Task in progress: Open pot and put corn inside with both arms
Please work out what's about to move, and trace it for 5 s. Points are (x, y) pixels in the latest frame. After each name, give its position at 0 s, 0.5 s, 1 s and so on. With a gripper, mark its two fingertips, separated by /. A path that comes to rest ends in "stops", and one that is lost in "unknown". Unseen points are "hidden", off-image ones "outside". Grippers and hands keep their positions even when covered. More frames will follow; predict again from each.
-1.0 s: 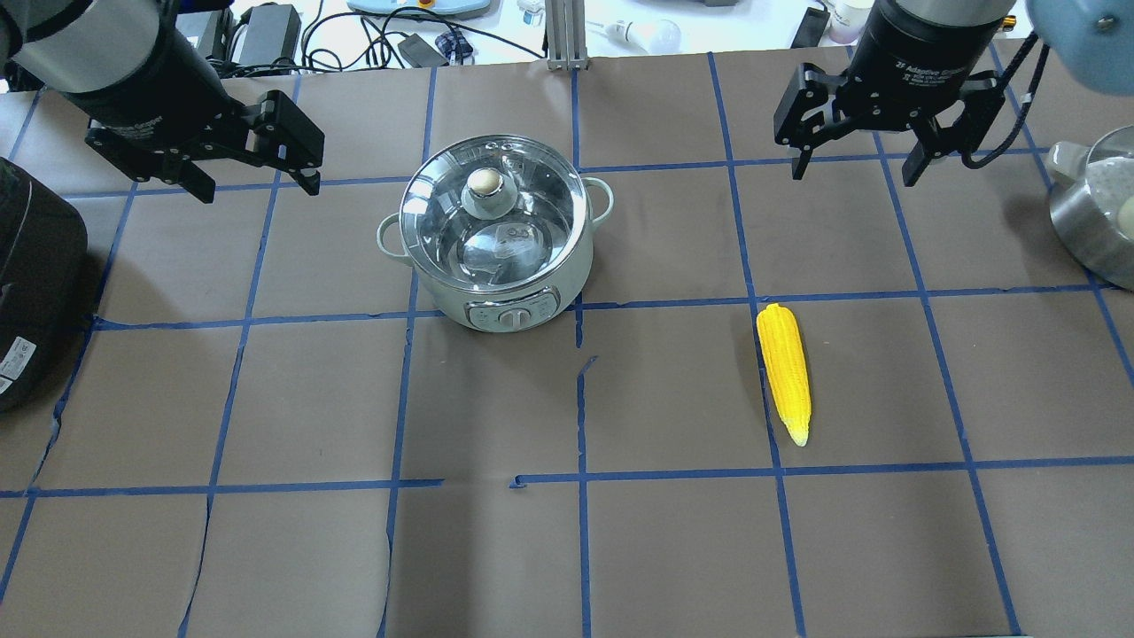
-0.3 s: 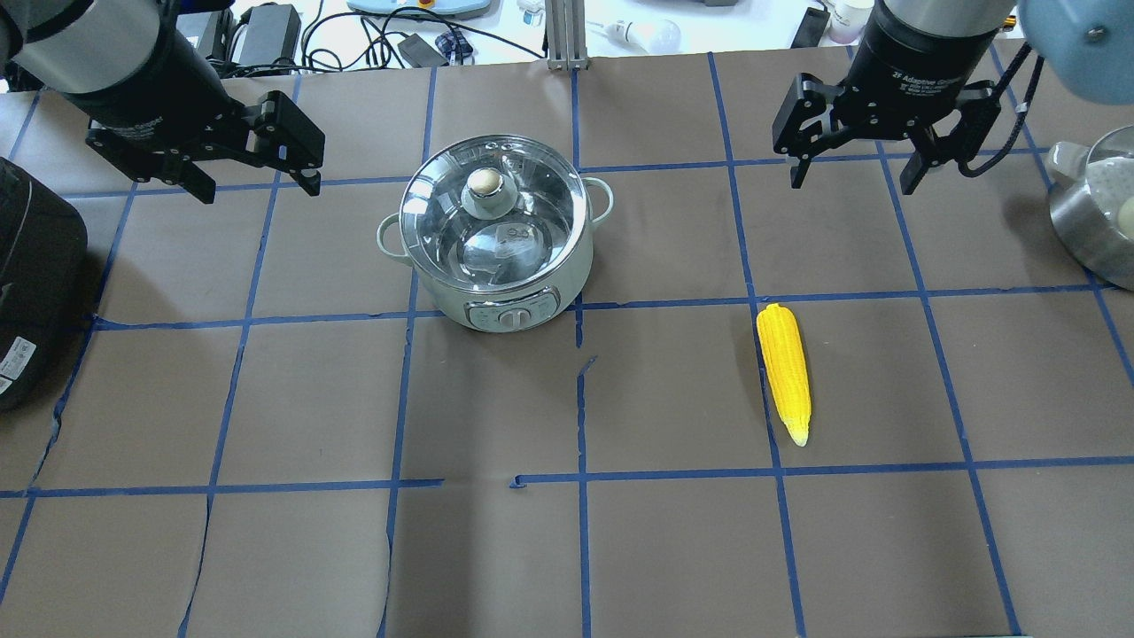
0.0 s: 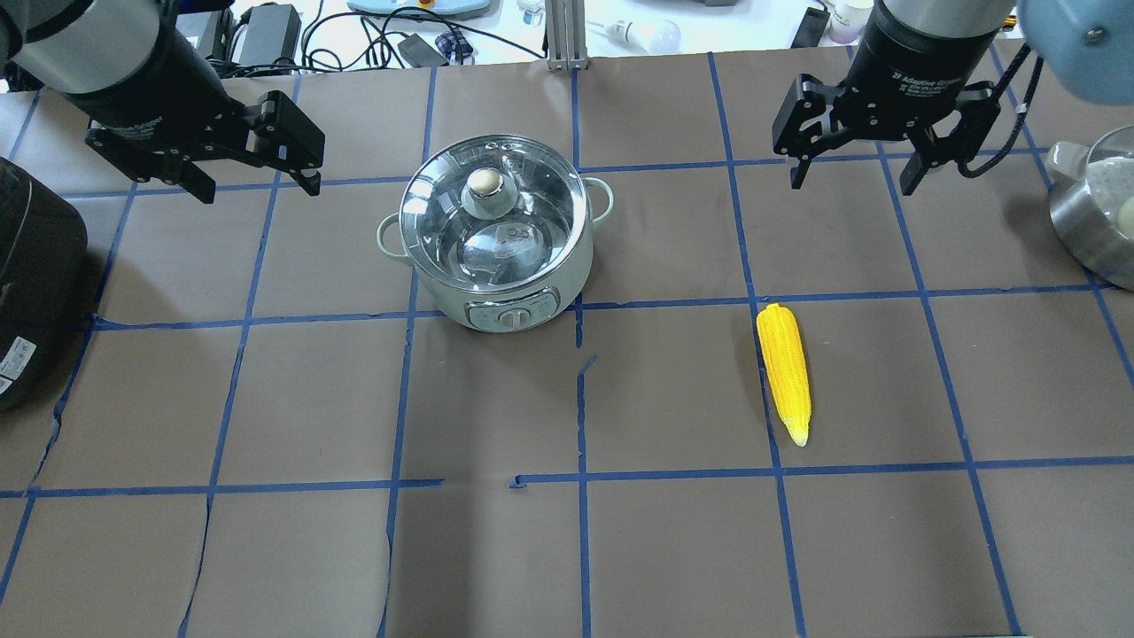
glass pot lid: (493, 211) (493, 211) (493, 211) (493, 211) (493, 211) (493, 211) (493, 211) (492, 208) (484, 192) (477, 176) (411, 165)
yellow corn cob: (785, 370) (785, 370) (785, 370) (785, 370) (785, 370) (785, 370) (785, 370) (786, 371) (791, 371) (797, 372) (786, 315)
robot's left gripper: (217, 195)/(314, 186) (218, 188)/(314, 180) (219, 172)/(315, 161) (303, 114)/(393, 101) (435, 133)/(511, 122) (460, 170)/(528, 162) (459, 185)/(525, 177) (463, 195)/(518, 189) (473, 189)/(509, 185) (453, 156)/(491, 153) (362, 143)/(402, 138)
robot's right gripper: (798, 184)/(899, 190) (796, 185)/(896, 191) (798, 188)/(897, 195) (794, 215)/(889, 222) (766, 269)/(848, 276) (748, 325)/(819, 326) (748, 374)/(817, 374) (757, 375)/(824, 377) (752, 354)/(815, 356) (776, 348)/(809, 348) (757, 268)/(791, 268)

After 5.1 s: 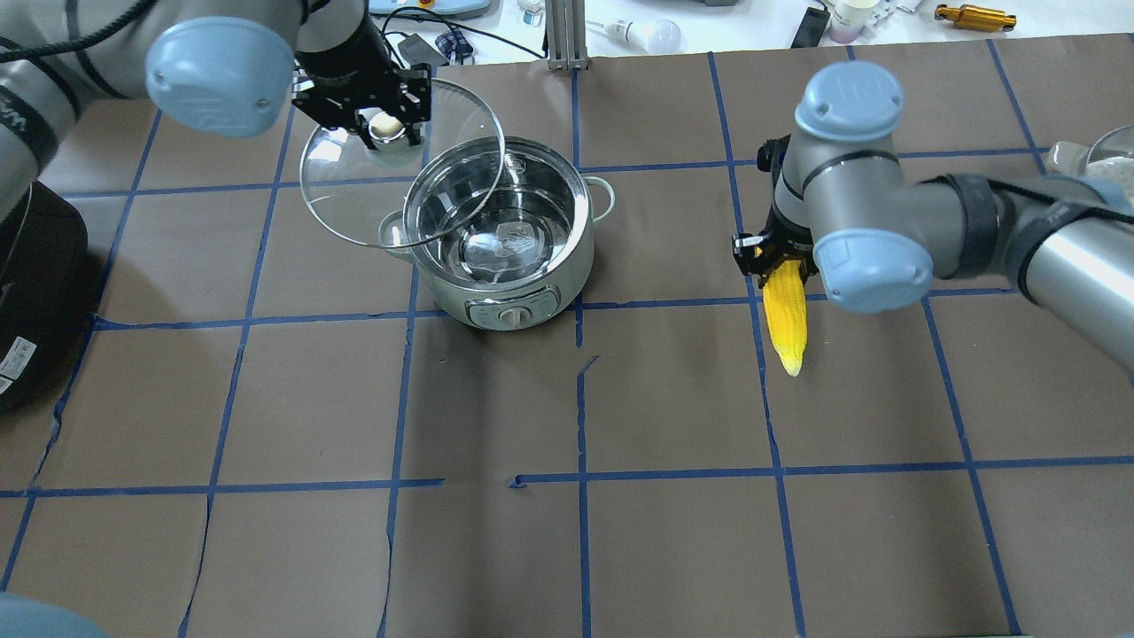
glass pot lid: (402, 163) (263, 207) (230, 252) (223, 283) (223, 301) (232, 306) (238, 310) stops
yellow corn cob: (785, 307) (646, 197) (541, 165) (502, 185) (487, 205) (501, 223) (508, 232) stops
robot's left gripper: (344, 144)/(384, 139) (227, 188)/(264, 182) (201, 236)/(235, 233) (192, 284)/(224, 280) (200, 289)/(232, 285) (208, 296)/(239, 291) (210, 299)/(242, 295) (196, 292)/(246, 285) (201, 228)/(265, 214) (225, 164)/(307, 148) (256, 177)/(350, 169)
robot's right gripper: (747, 253)/(781, 253) (630, 162)/(659, 166) (538, 134)/(564, 142) (483, 164)/(508, 171) (479, 185)/(529, 197) (496, 182)/(565, 197) (613, 136)/(692, 146) (780, 133)/(878, 131) (803, 189)/(903, 187) (808, 200)/(909, 197) (808, 196)/(910, 194)

